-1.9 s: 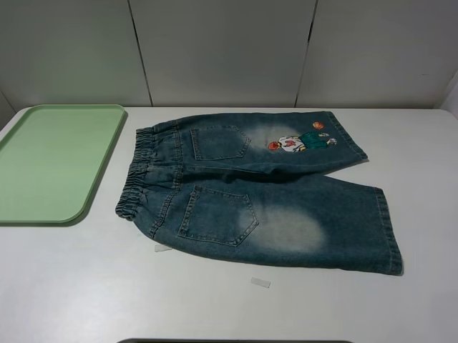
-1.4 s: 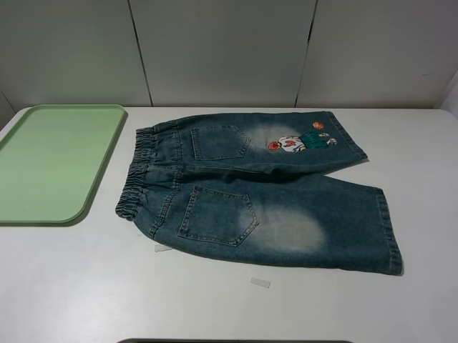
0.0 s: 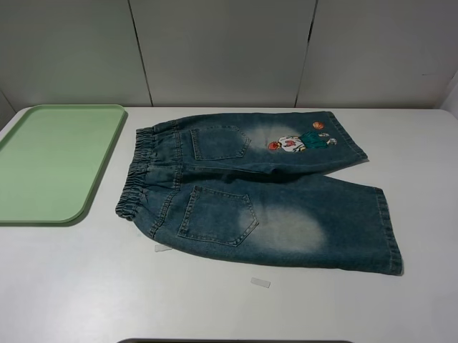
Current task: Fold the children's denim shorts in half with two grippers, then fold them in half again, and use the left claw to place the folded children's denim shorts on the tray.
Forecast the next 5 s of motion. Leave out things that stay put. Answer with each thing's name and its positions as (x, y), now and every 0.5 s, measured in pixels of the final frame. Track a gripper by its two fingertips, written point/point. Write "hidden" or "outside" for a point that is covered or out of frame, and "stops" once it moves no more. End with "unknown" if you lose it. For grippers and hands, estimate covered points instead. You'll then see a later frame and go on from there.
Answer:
left gripper: outside outside (55, 175)/(22, 109) (109, 234)/(103, 165) (119, 262)/(132, 199) (120, 231)/(133, 181) (127, 237)/(140, 191) (129, 245)/(143, 201) (132, 250)/(147, 207) stops
right gripper: outside outside (422, 140)/(439, 92) (349, 209)/(363, 148) (348, 264)/(355, 202) (358, 250)/(363, 197) (356, 273)/(354, 220) (364, 275)/(360, 225) (378, 288)/(370, 238) (380, 295)/(373, 245) (381, 295)/(373, 245)

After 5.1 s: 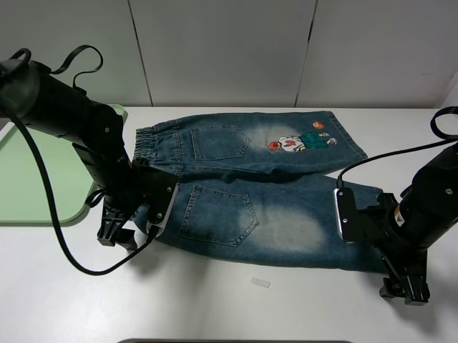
children's denim shorts: (258, 191) (257, 191) (256, 191) (256, 191) (254, 190) (250, 196) (244, 195) (239, 183) (235, 176) (225, 167) (218, 159)
left gripper: (134, 250)/(147, 207) (136, 240)/(145, 212) (137, 228)/(141, 217) (136, 226)/(139, 219) (130, 231)/(133, 224) (127, 232)/(129, 225) (119, 244)/(121, 236) (114, 231)/(116, 224) (115, 212)/(118, 206) (112, 195)/(117, 190) (114, 177)/(118, 172)
right gripper: (381, 295)/(374, 245) (377, 285)/(371, 247) (368, 265)/(366, 251) (368, 259)/(368, 251) (380, 253)/(380, 245) (382, 250)/(384, 242) (388, 224)/(390, 217) (384, 172)/(386, 166) (355, 136)/(357, 130) (328, 117)/(331, 113) (318, 119)/(322, 115)

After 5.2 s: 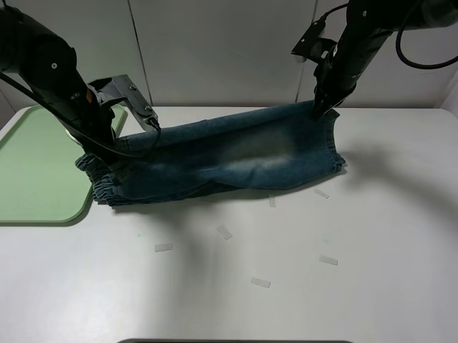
left gripper: (114, 169)/(119, 164) (114, 172)/(119, 167) (114, 166)/(119, 161) (117, 160)/(122, 156) (114, 158)/(111, 152) (106, 154)/(84, 142) (98, 149)/(57, 133) (74, 127)/(17, 112) outside outside outside
right gripper: (314, 119)/(318, 116) (310, 119)/(314, 115) (308, 119)/(312, 115) (308, 115)/(312, 112) (306, 117)/(315, 112) (305, 125)/(326, 114) (303, 133)/(336, 116) (301, 141)/(340, 125) (299, 144)/(338, 130) (297, 143)/(337, 130) (297, 150)/(336, 138)

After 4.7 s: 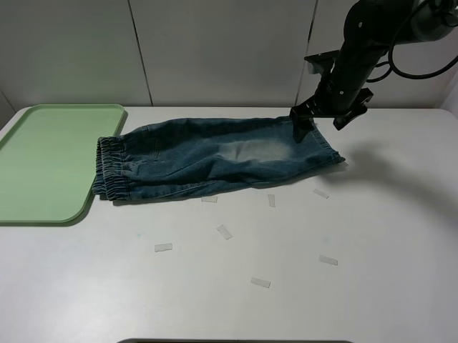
children's denim shorts: (211, 156) (211, 156) (211, 156) (211, 156) (218, 156) (222, 156) (245, 155) (274, 152) (312, 148) (340, 145) (317, 152)
right gripper: (297, 142)/(337, 129) (298, 157)/(336, 144) (306, 158)/(343, 148) (307, 156)/(344, 149) (318, 152)/(324, 151) (320, 153)/(327, 151) (344, 144)/(350, 142) (371, 127)/(377, 126) (401, 110)/(408, 109) (419, 96)/(426, 95) (354, 114)/(361, 113)

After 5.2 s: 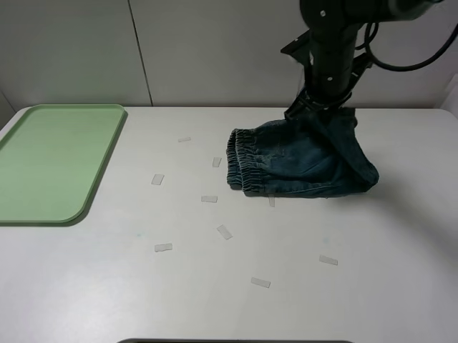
children's denim shorts: (304, 155) (295, 157) stops
right gripper: (321, 124)/(328, 123) (281, 151)/(288, 149) (242, 156)/(288, 144) (262, 137)/(313, 119) (282, 118)/(338, 93) (348, 168)/(401, 137) (417, 225)/(457, 193) outside outside outside outside

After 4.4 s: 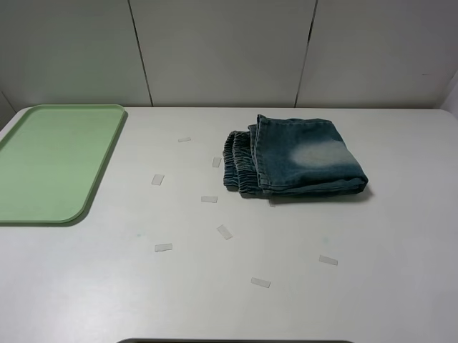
left gripper: outside outside outside outside outside outside (97, 145)/(28, 141) (201, 149)/(149, 147) (254, 160)/(207, 161) (257, 161)/(212, 164) (259, 162)/(217, 167)

